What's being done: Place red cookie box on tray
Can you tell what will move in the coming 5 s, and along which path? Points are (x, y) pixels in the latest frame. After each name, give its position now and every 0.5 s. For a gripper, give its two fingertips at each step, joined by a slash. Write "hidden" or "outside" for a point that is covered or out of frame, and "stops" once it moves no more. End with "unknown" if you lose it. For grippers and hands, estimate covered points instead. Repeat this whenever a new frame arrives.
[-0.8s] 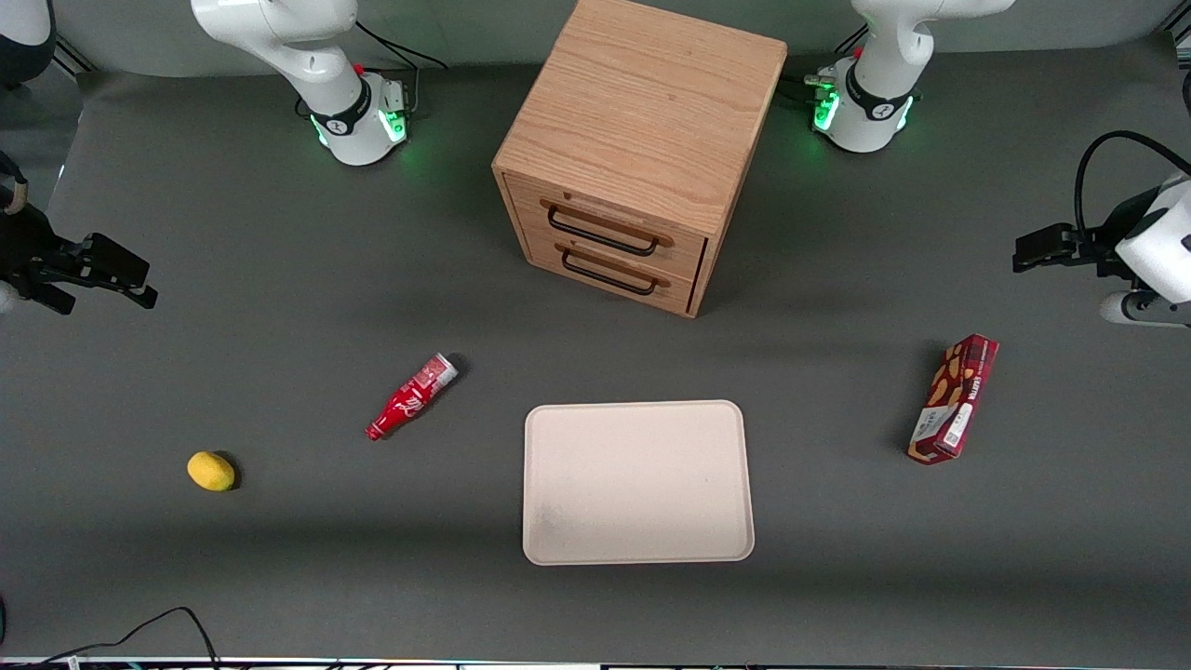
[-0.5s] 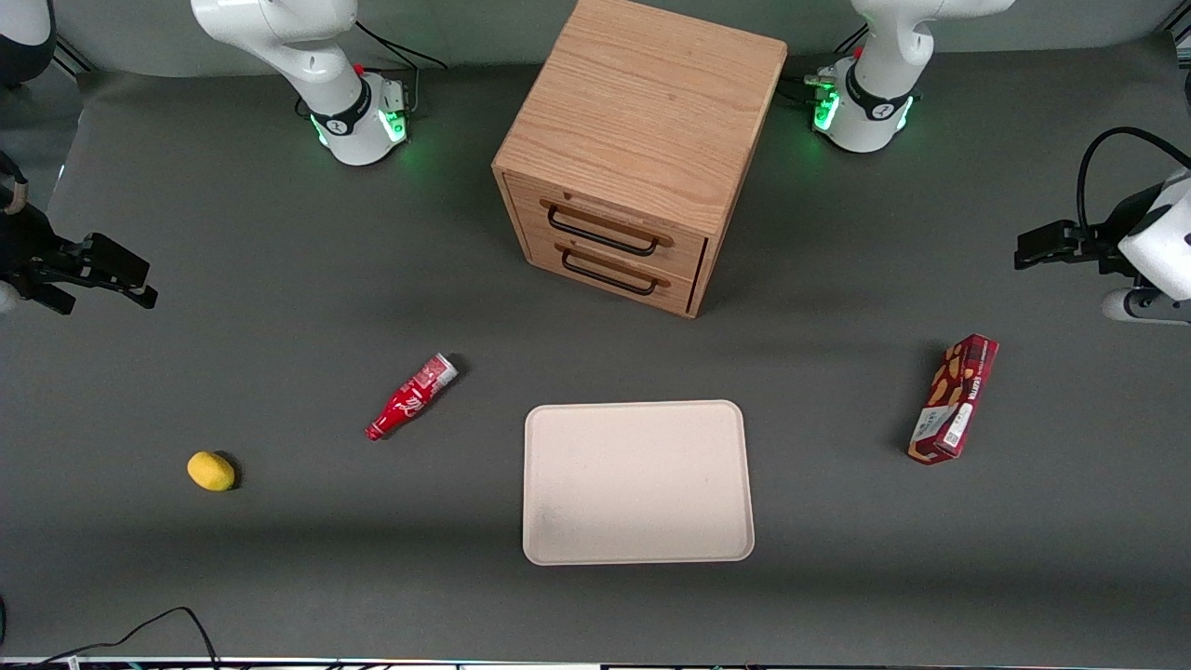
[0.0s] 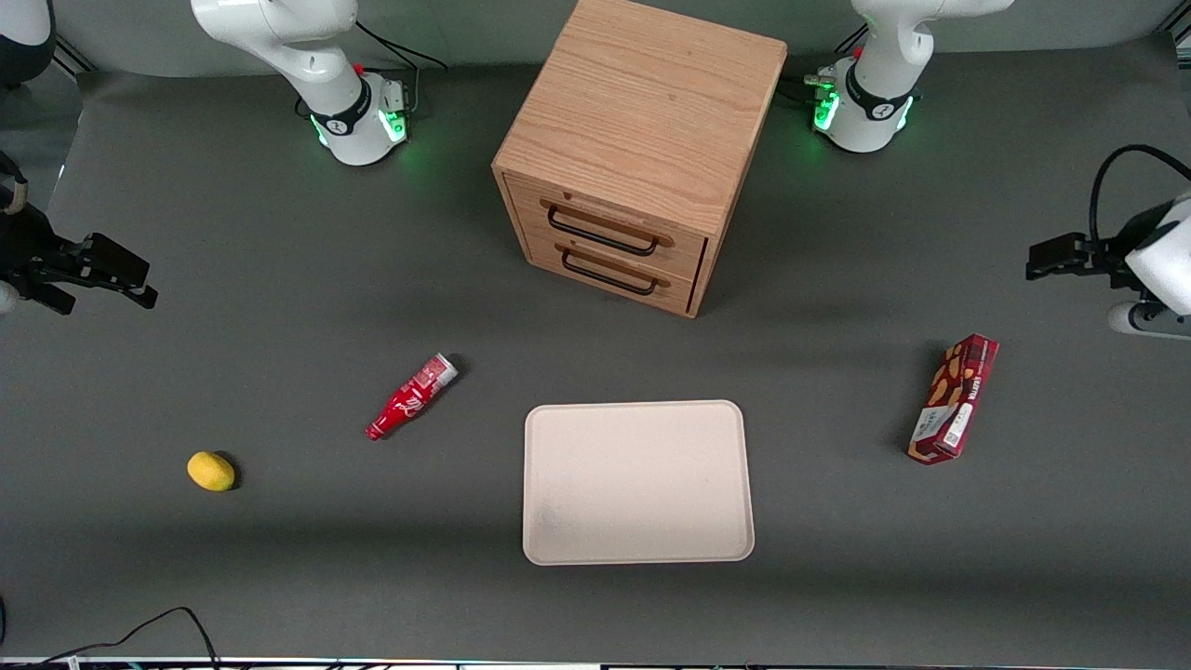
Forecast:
red cookie box: (953, 398) (953, 398) (953, 398) (953, 398) (953, 398) (953, 398) (958, 395) (967, 390) (1021, 329) (1062, 281) (1051, 265)
gripper: (1028, 272)/(1106, 278) (1040, 341)/(1113, 357) (989, 386)/(1049, 409) (952, 394)/(1007, 416) (936, 396)/(987, 419) (936, 397)/(986, 419) (953, 406)/(965, 412) (962, 406)/(965, 407) (1022, 343)/(1027, 345) (1071, 292)/(1077, 294) (1080, 275)/(1085, 277)

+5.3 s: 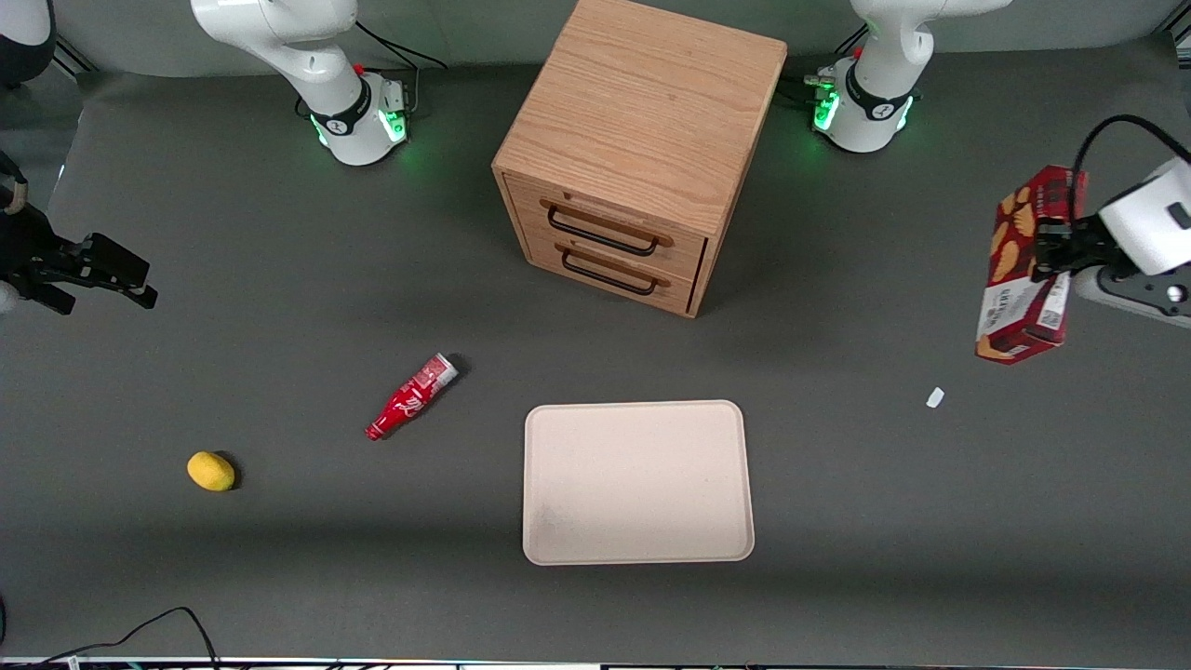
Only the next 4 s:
red cookie box: (1029, 264) (865, 324) (763, 404) (734, 453) (725, 477) stops
gripper: (1034, 276)/(1039, 278) (872, 334)/(877, 335) (757, 419)/(761, 420) (730, 469)/(734, 469) (725, 486)/(729, 487) (713, 491)/(737, 494) (701, 489)/(755, 496) (700, 488)/(755, 495) (745, 444)/(808, 452)

